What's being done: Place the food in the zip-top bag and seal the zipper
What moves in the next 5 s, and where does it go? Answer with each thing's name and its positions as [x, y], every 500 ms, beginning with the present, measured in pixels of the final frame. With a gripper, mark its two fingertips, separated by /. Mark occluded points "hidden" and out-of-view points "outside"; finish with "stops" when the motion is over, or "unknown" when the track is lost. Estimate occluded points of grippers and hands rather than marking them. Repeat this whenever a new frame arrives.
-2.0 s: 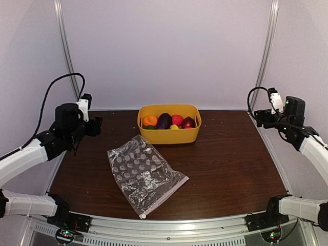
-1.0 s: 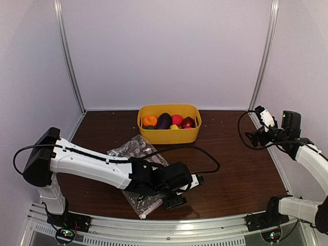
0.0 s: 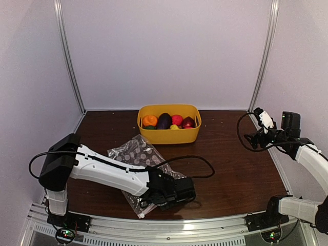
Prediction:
clear zip-top bag: [145, 175] [145, 173] [137, 165] [130, 162] [123, 158] [118, 155] [122, 156] [133, 161] [150, 154] [165, 140] [171, 132]
yellow plastic basket: [169, 124] [169, 124] [169, 124] [170, 124] [170, 124] [178, 127] [196, 145] [215, 162] stops
purple eggplant: [164, 122] [164, 122] [164, 122] [164, 122] [164, 122] [171, 126] [187, 146] [206, 167] stops
red apple: [177, 120] [177, 120] [177, 120] [177, 120] [177, 120] [183, 123] [194, 137] [205, 153] stops
dark red fruit: [188, 123] [188, 123] [188, 123] [188, 123] [188, 123] [195, 125] [207, 136] [217, 148] stops
yellow corn cob: [174, 129] [174, 129] [174, 129] [174, 129] [175, 129] [182, 132] [204, 148] [223, 163] stops
red apple: [189, 130] [189, 130] [189, 130] [189, 130] [189, 130] [197, 133] [217, 144] [232, 154] stops
orange fruit: [150, 121] [150, 121] [150, 121] [150, 121] [150, 121] [157, 125] [173, 149] [195, 176] stops
green avocado: [150, 130] [150, 130] [150, 130] [150, 130] [150, 130] [158, 134] [182, 158] [212, 183] stops
robot's left gripper: [167, 193]/[168, 194] [165, 191]/[165, 191] [147, 161]/[147, 161] [124, 149]/[124, 149] [123, 154]/[123, 154] [120, 150]/[120, 150] [124, 150]/[124, 150] [140, 158]/[140, 158] [156, 149]/[156, 149] [173, 128]/[173, 128] [177, 119]/[177, 119]
robot's right gripper: [244, 135]/[258, 124] [242, 134]/[255, 123] [209, 124]/[215, 114] [190, 113]/[199, 108] [197, 115]/[203, 113] [207, 116]/[207, 116] [218, 127]/[218, 127] [224, 132]/[224, 131] [222, 109]/[230, 103] [202, 115]/[209, 113] [190, 120]/[197, 118]

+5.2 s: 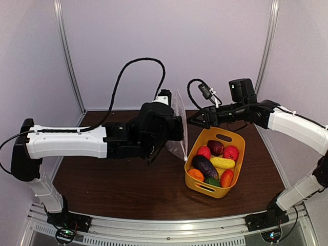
clear zip-top bag: [174, 129] [176, 131] [172, 132] [174, 134] [157, 130] [151, 136] [153, 140] [155, 136] [155, 135] [157, 135] [165, 134]
purple eggplant: [206, 167] [206, 167] [206, 167] [206, 167] [206, 167] [206, 167] [206, 167] [205, 167] [205, 167] [207, 159] [207, 129]
robot's left gripper: [178, 119]/[178, 119] [181, 121]/[181, 121] [167, 121]/[167, 121] [163, 123]/[163, 123] [144, 115]/[144, 115] [150, 130]/[150, 130] [151, 131]/[151, 131] [149, 129]/[149, 129] [149, 129]/[149, 129] [150, 130]/[150, 130] [163, 127]/[163, 127]
robot's right gripper: [187, 121]/[192, 119] [185, 115]/[189, 114] [197, 115]/[197, 115] [195, 116]/[198, 114] [210, 122]/[217, 113] [211, 152]/[216, 141] [209, 160]/[213, 151] [205, 165]/[209, 155] [202, 170]/[206, 159] [204, 167]/[208, 158] [211, 132]/[213, 119]

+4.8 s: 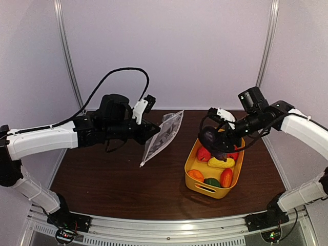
clear zip-top bag: [163, 135] [169, 131] [165, 132] [162, 132] [158, 132] [154, 129] [146, 129] [145, 136] [146, 139] stops
purple eggplant: [212, 143] [194, 97] [185, 99] [178, 103] [171, 108] [151, 135] [138, 146] [133, 148] stops
robot's left gripper: [159, 130]/[159, 130] [167, 120]/[167, 120] [170, 116]/[170, 116] [163, 106]/[163, 106] [156, 104]/[156, 104] [148, 103]/[148, 103] [146, 112]/[146, 112] [146, 125]/[146, 125] [149, 126]/[149, 126] [147, 127]/[147, 127] [146, 129]/[146, 129]
robot's right gripper: [211, 147]/[214, 134] [196, 98]/[197, 88] [174, 97]/[176, 86] [171, 99]/[174, 87] [172, 113]/[175, 99] [173, 121]/[178, 104] [186, 92]/[193, 75] [210, 136]/[216, 124] [206, 158]/[212, 146] [200, 160]/[206, 148] [204, 152]/[208, 143]

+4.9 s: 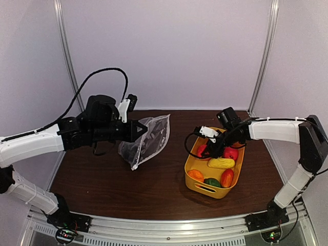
clear zip-top bag: [146, 141] [148, 141] [152, 142] [153, 140] [152, 133] [151, 132] [151, 138] [151, 140] [152, 140] stops
purple eggplant: [132, 149] [133, 149] [138, 150] [145, 150] [147, 146] [147, 145] [146, 147] [147, 148] [148, 149] stops
red apple: [204, 152] [203, 136] [181, 130] [166, 141] [155, 147] [146, 152] [140, 154] [140, 156] [141, 158] stops
dark red fruit: [215, 148] [215, 148] [215, 148] [215, 148] [215, 148] [215, 148] [215, 148] [215, 148] [215, 148] [215, 148] [218, 139]
robot's left gripper: [146, 129]/[146, 129] [150, 130]/[150, 130] [159, 128]/[159, 128] [161, 124]/[161, 124] [158, 121]/[158, 121] [134, 98]/[134, 98] [149, 128]/[149, 128] [147, 123]/[147, 123] [148, 124]/[148, 124] [149, 126]/[149, 126] [150, 126]/[150, 126]
robot's right gripper: [203, 154]/[207, 146] [207, 141]/[210, 129] [179, 136]/[179, 123] [166, 140]/[170, 127] [165, 135]/[170, 117] [209, 128]/[215, 110] [213, 148]/[220, 135] [211, 152]/[218, 141] [212, 152]/[219, 141] [212, 154]/[219, 144] [217, 145]/[224, 135]

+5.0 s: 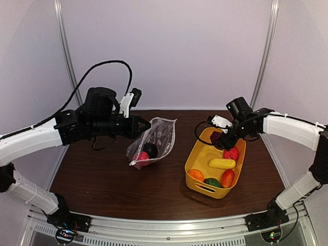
clear zip-top bag: [153, 142] [156, 146] [160, 144] [163, 141] [157, 142] [145, 138] [145, 150] [145, 151] [145, 151] [145, 151] [148, 152]
purple eggplant: [149, 150] [151, 152] [156, 151] [156, 153] [153, 156] [146, 155] [140, 158] stops
red apple: [141, 159] [145, 161] [152, 160] [159, 160] [150, 167] [139, 164] [129, 168] [128, 168] [129, 169] stops
dark red fruit: [219, 140] [208, 123] [179, 129] [172, 137] [161, 155] [149, 157] [144, 159] [144, 160] [145, 160] stops
yellow corn cob: [222, 163] [222, 163] [222, 163] [222, 163] [222, 163] [222, 163] [222, 163] [222, 163] [222, 160] [222, 148] [211, 133]
robot's left gripper: [150, 126]/[150, 126] [160, 130]/[160, 130] [167, 121]/[167, 121] [167, 114]/[167, 114] [164, 117]/[164, 117] [138, 113]/[138, 113] [152, 130]/[152, 130] [152, 130]/[152, 130] [153, 130]/[153, 130] [153, 130]/[153, 130] [156, 130]/[156, 130]
robot's right gripper: [217, 145]/[224, 135] [209, 130]/[212, 116] [181, 137]/[180, 123] [174, 139]/[177, 128] [173, 131]/[177, 116] [210, 132]/[216, 120] [220, 158]/[223, 146] [221, 166]/[223, 155] [220, 169]/[221, 159] [220, 152]/[221, 144] [208, 135]/[209, 127]

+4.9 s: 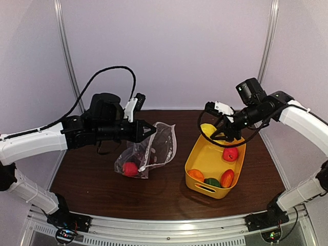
clear zip-top bag: [147, 152] [153, 150] [159, 151] [159, 149] [158, 149] [156, 149] [156, 136] [161, 150] [158, 141] [156, 137] [151, 141]
purple eggplant: [141, 159] [145, 160] [153, 162] [153, 162] [153, 162] [151, 162] [156, 156] [158, 163] [158, 158] [160, 155] [154, 142]
red apple: [130, 169] [136, 171] [146, 173] [147, 173] [146, 173] [144, 173] [150, 167] [151, 173] [147, 170] [149, 169] [135, 151]
dark red fruit: [146, 160] [149, 163] [155, 165] [156, 165] [156, 166] [154, 166] [161, 162] [162, 169] [162, 164] [163, 162] [152, 151]
yellow corn cob: [214, 134] [187, 123] [168, 127] [170, 150] [168, 156] [166, 157] [167, 145] [169, 163] [163, 154] [152, 153] [141, 144]
robot's left gripper: [156, 130]/[156, 130] [159, 126]/[159, 126] [161, 122]/[161, 122] [160, 120]/[160, 120] [158, 121]/[158, 121] [158, 123]/[158, 123] [149, 100]/[149, 100] [155, 125]/[155, 125] [153, 112]/[153, 112] [148, 104]/[148, 104] [152, 121]/[152, 121]
robot's right gripper: [212, 138]/[213, 130] [189, 126]/[187, 117] [169, 130]/[168, 122] [168, 138]/[167, 125] [180, 155]/[175, 139] [178, 159]/[176, 152] [171, 126]/[170, 120] [175, 163]/[167, 144] [168, 142]/[168, 142] [169, 137]/[169, 137] [194, 136]/[193, 118]

